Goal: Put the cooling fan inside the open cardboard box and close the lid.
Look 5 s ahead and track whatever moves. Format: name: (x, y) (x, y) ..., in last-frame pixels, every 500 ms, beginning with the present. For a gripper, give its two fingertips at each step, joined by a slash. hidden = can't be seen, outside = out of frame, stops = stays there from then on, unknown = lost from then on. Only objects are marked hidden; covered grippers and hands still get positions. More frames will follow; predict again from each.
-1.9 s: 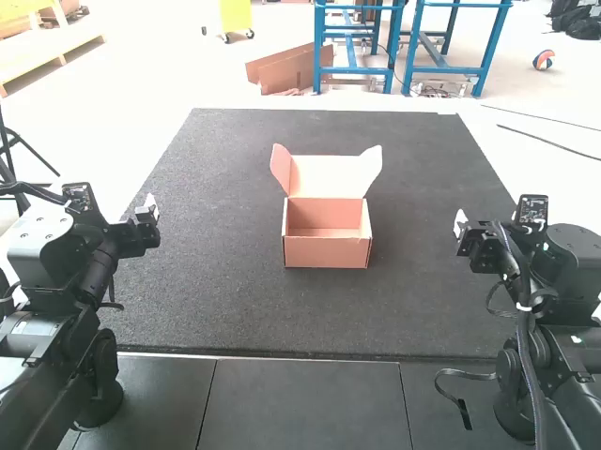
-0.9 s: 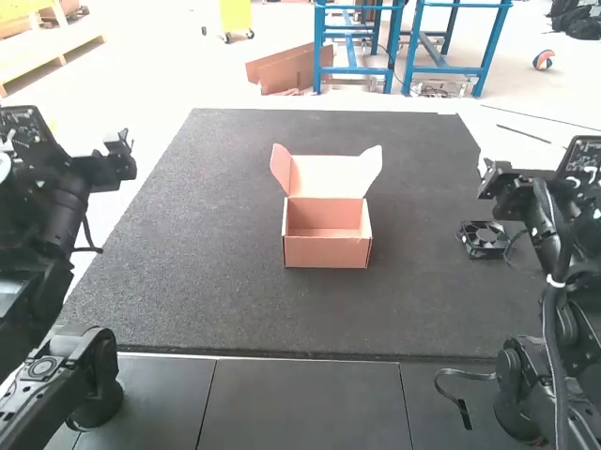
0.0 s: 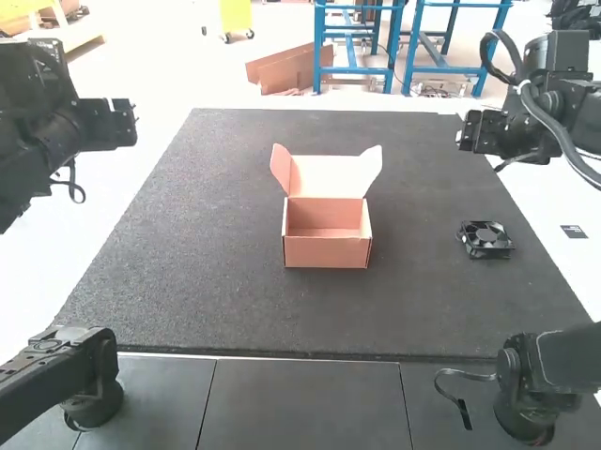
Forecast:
black cooling fan: (485, 239) (485, 239) (485, 239) (485, 239) (485, 239) (485, 239) (486, 239) (486, 239) (494, 239) (492, 196) (479, 161)
robot's left gripper: (65, 112)/(128, 107) (83, 137)/(143, 140) (114, 146)/(169, 146) (118, 153)/(172, 153) (119, 144)/(173, 144) (119, 143)/(173, 143) (119, 144)/(173, 144) (119, 144)/(173, 144) (119, 146)/(173, 146) (119, 148)/(173, 149) (124, 167)/(176, 169)
robot's right gripper: (464, 143)/(512, 147) (499, 179)/(548, 181) (499, 203)/(543, 202) (505, 216)/(547, 220) (505, 225)/(546, 230) (506, 235)/(548, 240) (507, 231)/(549, 236) (504, 239)/(544, 244) (516, 239)/(516, 239) (507, 216)/(507, 216) (515, 165)/(515, 165)

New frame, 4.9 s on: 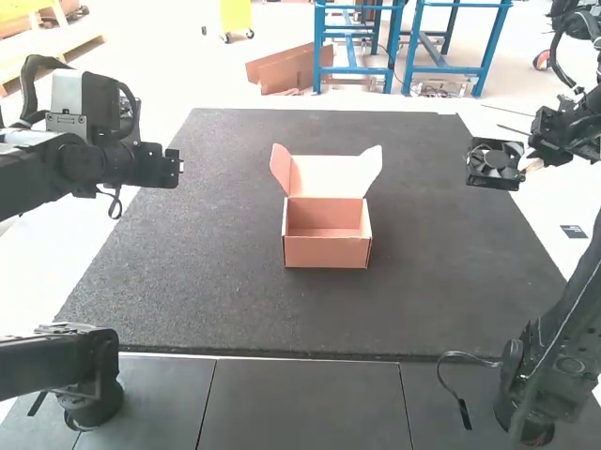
black cooling fan: (494, 164) (418, 148) (349, 171) (316, 188) (322, 209) (329, 229) stops
robot's left gripper: (124, 165)/(176, 166) (121, 169)/(174, 170) (114, 172)/(169, 173) (113, 169)/(167, 170) (112, 168)/(167, 169) (115, 162)/(169, 163) (164, 166)/(212, 172) (180, 150)/(225, 153) (196, 145)/(238, 148) (211, 147)/(251, 150) (228, 151)/(266, 156)
robot's right gripper: (523, 167)/(523, 167) (444, 152)/(444, 152) (375, 174)/(375, 174) (341, 187)/(341, 187) (342, 204)/(342, 204) (337, 212)/(355, 215) (361, 145)/(397, 158) (389, 133)/(426, 139) (380, 131)/(414, 138) (369, 136)/(401, 146) (366, 140)/(396, 152)

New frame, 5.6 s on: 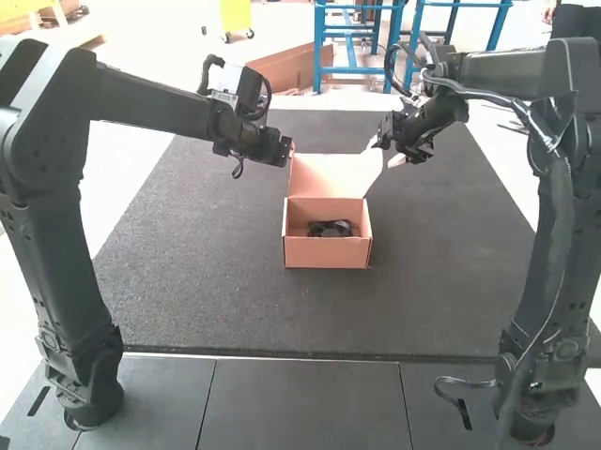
cardboard box with lid: (329, 209) (329, 209) (328, 209) (327, 208) (326, 205) (325, 199) (324, 198) (323, 205) (321, 211) stops
robot's left gripper: (246, 147)/(285, 153) (247, 147)/(285, 153) (247, 147)/(285, 153) (246, 148)/(285, 154) (253, 153)/(291, 160) (252, 156)/(291, 163) (252, 156)/(291, 163) (243, 167)/(282, 175) (232, 180)/(272, 190) (213, 132)/(256, 139) (248, 118)/(290, 126)
robot's right gripper: (369, 154)/(388, 161) (375, 150)/(381, 153) (377, 149)/(378, 149) (370, 153)/(370, 153) (370, 161)/(370, 161) (368, 181)/(368, 181) (364, 186)/(364, 186) (365, 211)/(365, 211) (362, 223)/(363, 223) (346, 220)/(383, 221) (419, 140)/(461, 146)

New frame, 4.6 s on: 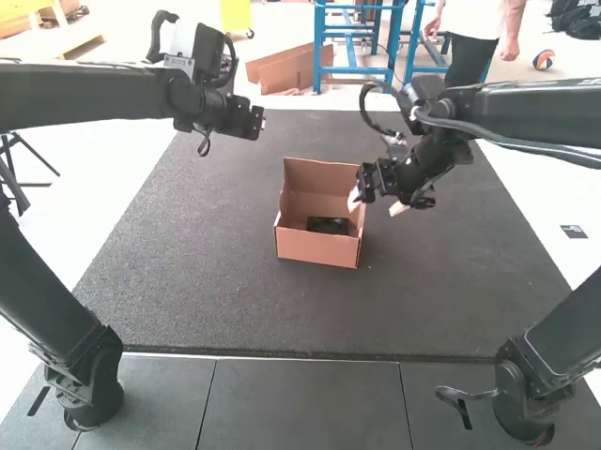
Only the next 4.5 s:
cardboard box with lid: (321, 213) (321, 213) (320, 217) (320, 225) stops
robot's left gripper: (215, 116)/(259, 122) (254, 120)/(295, 129) (263, 148)/(301, 159) (262, 176)/(300, 186) (261, 194)/(298, 205) (249, 84)/(294, 87) (224, 102)/(270, 103) (178, 132)/(228, 134) (150, 160)/(201, 162) (134, 175)/(187, 180)
robot's right gripper: (354, 204)/(392, 206) (428, 137)/(471, 144) (439, 139)/(483, 148) (433, 149)/(475, 159) (431, 153)/(473, 163) (428, 146)/(470, 155) (439, 114)/(484, 116) (443, 141)/(489, 140) (454, 157)/(503, 157) (466, 182)/(521, 180)

